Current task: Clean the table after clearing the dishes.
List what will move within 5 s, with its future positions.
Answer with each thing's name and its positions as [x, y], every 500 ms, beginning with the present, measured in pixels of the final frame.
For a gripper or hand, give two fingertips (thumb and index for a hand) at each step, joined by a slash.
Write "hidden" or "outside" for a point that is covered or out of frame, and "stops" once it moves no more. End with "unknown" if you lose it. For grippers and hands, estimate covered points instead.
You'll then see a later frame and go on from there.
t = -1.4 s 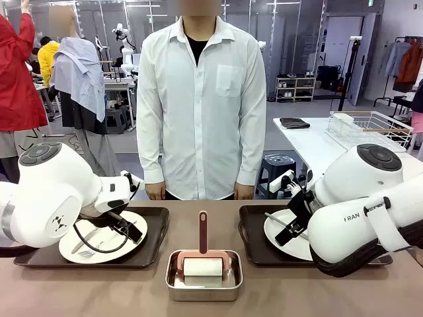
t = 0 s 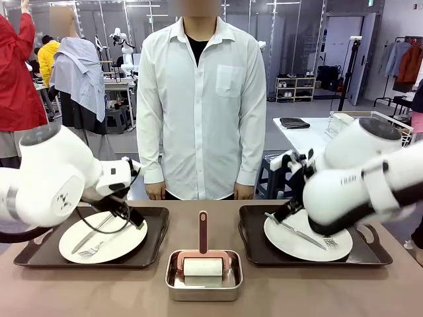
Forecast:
dark brown tray: [311, 236] [311, 236] [311, 236] [311, 236] [311, 236] [311, 236] [311, 235] [310, 235] [307, 230] [309, 190] [310, 159]
white plate: [308, 235] [308, 235] [308, 235] [308, 235] [308, 235] [308, 235] [308, 235] [307, 234] [304, 229] [308, 188] [310, 157]
silver knife: [296, 231] [296, 231] [296, 231] [296, 231] [296, 231] [296, 231] [296, 231] [295, 230] [293, 226] [299, 188] [305, 157]
silver fork: [322, 228] [322, 228] [322, 228] [322, 228] [322, 228] [322, 228] [322, 227] [321, 227] [316, 220] [312, 181] [307, 152]
hand on the left: [163, 199]/[159, 203] [164, 199]/[160, 203] [165, 198]/[161, 202] [165, 198]/[161, 202] [171, 195]/[167, 200] [178, 192]/[174, 197] [197, 200]/[193, 205] [224, 214]/[218, 221] [246, 226]/[239, 232] [275, 198]/[270, 204] [306, 170]/[301, 175]
hand on the right: [235, 198]/[240, 203] [236, 198]/[240, 203] [237, 198]/[241, 203] [237, 198]/[241, 203] [243, 198]/[247, 203] [251, 200]/[255, 205] [276, 203]/[282, 207] [312, 208]/[319, 207] [330, 205]/[340, 202] [302, 170]/[309, 167] outside
robot's left gripper: [140, 227]/[120, 214] [129, 186]/[114, 185] [42, 168]/[40, 183] outside stops
robot's right gripper: [300, 208]/[279, 221] [304, 182]/[286, 182] [386, 182]/[374, 164] outside stops

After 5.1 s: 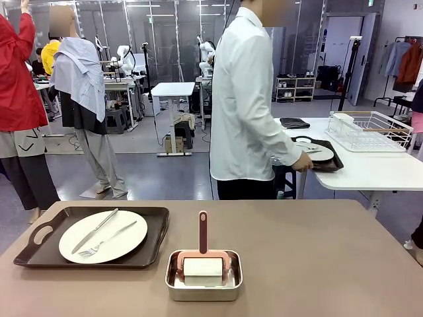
dark brown tray: [310, 154] [312, 149] [315, 145] [317, 141] stops
white plate: [310, 151] [312, 147] [314, 143] [316, 139] stops
silver knife: [306, 152] [308, 147] [310, 143] [313, 138] stops
silver fork: [306, 147] [309, 143] [312, 139] [315, 135] hidden hidden hidden hidden hidden hidden hidden
dark gray cloth: [295, 123] hidden hidden hidden hidden hidden [305, 111] hidden hidden hidden hidden
hand on the left: [312, 164]/[307, 170] [317, 159]/[312, 164] [321, 153]/[316, 159] [326, 148]/[321, 153] [324, 141]/[320, 147] [322, 135]/[319, 140] [320, 128]/[317, 133] outside outside outside outside
robot's right gripper: outside [418, 185]/[406, 165] [379, 172]/[367, 157] [396, 191]/[383, 175] [360, 180]/[350, 169] [324, 188]/[317, 186] [296, 198]/[293, 205] [299, 198]/[296, 205] [278, 199]/[279, 210] [216, 204]/[221, 217] [204, 209]/[211, 221]

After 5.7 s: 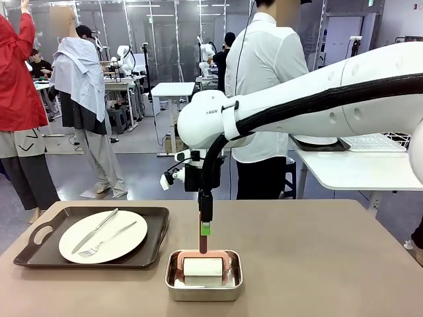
pink lint roller: [203, 255] [203, 255] [203, 255] [203, 255] [221, 224] [258, 216] [263, 227] [263, 232] [263, 238] [264, 243] [273, 244]
silver knife: hidden hidden hidden hidden [308, 100] [309, 99] [311, 101] [314, 99] [332, 108] [344, 117] [344, 120]
dark gray cloth: hidden hidden hidden hidden [319, 108] [316, 101] [316, 103] [312, 103] [303, 105] [296, 108] [294, 110]
hand on the left: outside outside outside outside [311, 102]/[310, 109] [313, 97]/[311, 104] [311, 101]/[310, 107] [315, 99]/[315, 104] [333, 102]/[334, 104] [341, 108]/[344, 107] [330, 124]/[330, 126]
robot's right gripper: [205, 223]/[205, 236] [202, 232]/[202, 244] [203, 238]/[203, 243] [203, 239]/[203, 242] [220, 209]/[220, 211] [274, 195]/[271, 194] [280, 220]/[276, 218] [279, 223]/[274, 220] [279, 229]/[274, 226] [279, 236]/[275, 232] [289, 238]/[285, 234]

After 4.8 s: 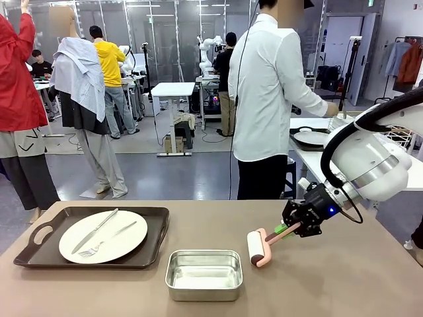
pink lint roller: [266, 244] [283, 245] [319, 246] [355, 247] [385, 245] [391, 235] [393, 224] [383, 217] [373, 210] [330, 202] [239, 193]
white plate: [316, 138] [316, 138] [311, 125] [316, 121] [320, 117] [319, 116] [323, 114] [347, 109] [372, 104] [385, 106] [383, 118]
dark gray cloth: [294, 110] hidden [311, 108] [319, 108] [326, 108] [325, 108] [322, 108] [313, 110] [304, 113] [298, 117] [297, 122]
hand on the left: [335, 114]/[338, 112] [323, 140]/[317, 146] [324, 129]/[331, 135] [321, 122]/[323, 128] [318, 117]/[318, 122] [319, 115]/[319, 120] [325, 112]/[325, 118] [349, 108]/[349, 114] [373, 103]/[374, 110] [383, 107]/[382, 115] [371, 124]/[366, 133]
robot's right gripper: [282, 237]/[280, 235] [302, 239]/[298, 234] [340, 239]/[335, 235] [378, 237]/[371, 233] [402, 230]/[395, 228] [408, 208]/[400, 207] [410, 209]/[402, 209] [409, 209]/[401, 209] [409, 209]/[401, 209] [335, 167]/[330, 170] [243, 176]/[241, 181]

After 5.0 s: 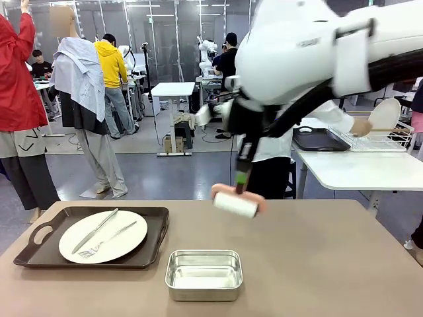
pink lint roller: [239, 193] [213, 209] [203, 223] [198, 236] [199, 248] [199, 260] [200, 258] stops
hand on the left: [371, 124]/[366, 133] [285, 157]/[286, 163] [275, 164]/[278, 167] [284, 164]/[290, 165] [261, 167]/[261, 169] [239, 170]/[233, 174] outside [172, 182]/[168, 187] [164, 194]/[160, 199] [165, 198]/[161, 203] [155, 200]/[151, 205]
hand on the right: outside outside outside outside outside [274, 160]/[278, 161] [252, 176]/[254, 180] [236, 188]/[238, 193] [242, 196]/[246, 201] [242, 199]/[246, 204] [235, 201]/[239, 205]
robot's right gripper: [243, 176]/[241, 181] [209, 197]/[208, 203] [208, 193]/[206, 198] [199, 217]/[198, 223] [197, 236]/[196, 241] [199, 244]/[198, 249] [202, 234]/[200, 251] [203, 231]/[200, 250] [203, 229]/[200, 249] [203, 228]/[199, 248] [204, 225]/[198, 242]

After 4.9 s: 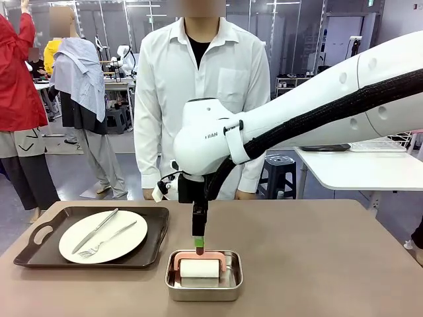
dark brown tray: [96, 238] [96, 238] [96, 238] [96, 238] [96, 238] [96, 238] [96, 238] [136, 212] [229, 177] [268, 161] [291, 151]
white plate: [103, 237] [103, 237] [103, 237] [103, 237] [103, 237] [103, 237] [103, 237] [141, 210] [230, 174] [267, 159] [288, 148]
silver knife: [94, 231] [94, 231] [94, 231] [94, 231] [94, 231] [94, 231] [94, 231] [130, 207] [220, 174] hidden hidden
silver fork: [106, 241] [106, 241] [106, 241] [106, 241] [106, 241] [106, 241] [106, 241] [141, 216] [235, 178] hidden hidden
hand on the left: [157, 200]/[152, 205] [151, 199]/[147, 204] [141, 199]/[137, 203] [117, 197]/[113, 201] [68, 195]/[58, 200] [83, 192]/[75, 195] [52, 219]/[41, 222] [80, 203]/[79, 213] [186, 178]/[185, 187] [241, 165]/[237, 173] [279, 155]/[272, 162]
hand on the right: [236, 201]/[241, 205] [230, 201]/[234, 205] [223, 201]/[227, 205] [210, 199]/[214, 205] [180, 201]/[183, 211] [191, 196]/[192, 201] [168, 212]/[174, 217] [189, 191]/[195, 195] [243, 158]/[251, 158] outside outside
robot's left gripper: outside outside outside outside outside outside outside outside outside [97, 142]/[91, 145] [152, 210]/[159, 194]
robot's right gripper: [203, 227]/[199, 247] [235, 197]/[225, 194] [301, 202]/[297, 179] [402, 219]/[408, 189] outside outside stops

